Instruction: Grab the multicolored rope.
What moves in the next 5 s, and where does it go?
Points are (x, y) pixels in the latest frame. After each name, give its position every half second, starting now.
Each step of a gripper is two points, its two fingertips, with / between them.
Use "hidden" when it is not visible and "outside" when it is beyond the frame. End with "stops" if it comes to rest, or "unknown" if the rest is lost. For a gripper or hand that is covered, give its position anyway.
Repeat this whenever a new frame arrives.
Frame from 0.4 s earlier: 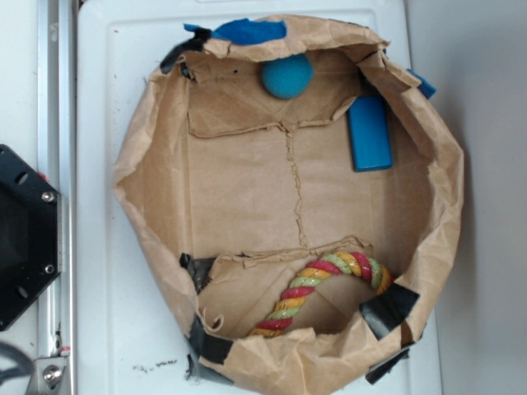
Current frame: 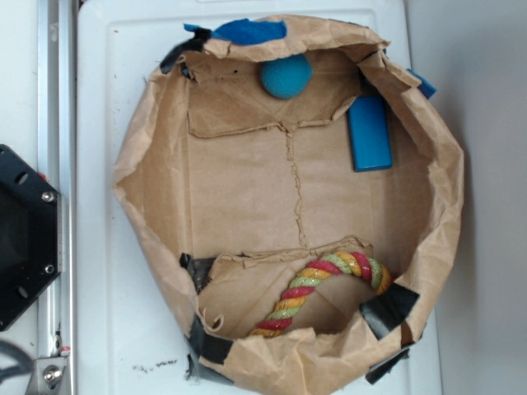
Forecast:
multicolored twisted rope: (323, 290) (323, 290) (323, 290) (323, 290) (323, 290) (323, 290) (333, 292) (340, 292) (333, 280) (323, 240) (315, 214)
robot's right gripper: outside (189, 138)/(207, 256) (188, 215)/(218, 319) (191, 214)/(222, 316) (258, 191)/(297, 266) (305, 213)/(340, 285) (340, 238)/(372, 308) (350, 255)/(372, 308) (341, 246)/(355, 276) (319, 195)/(335, 225) (300, 156)/(316, 191)

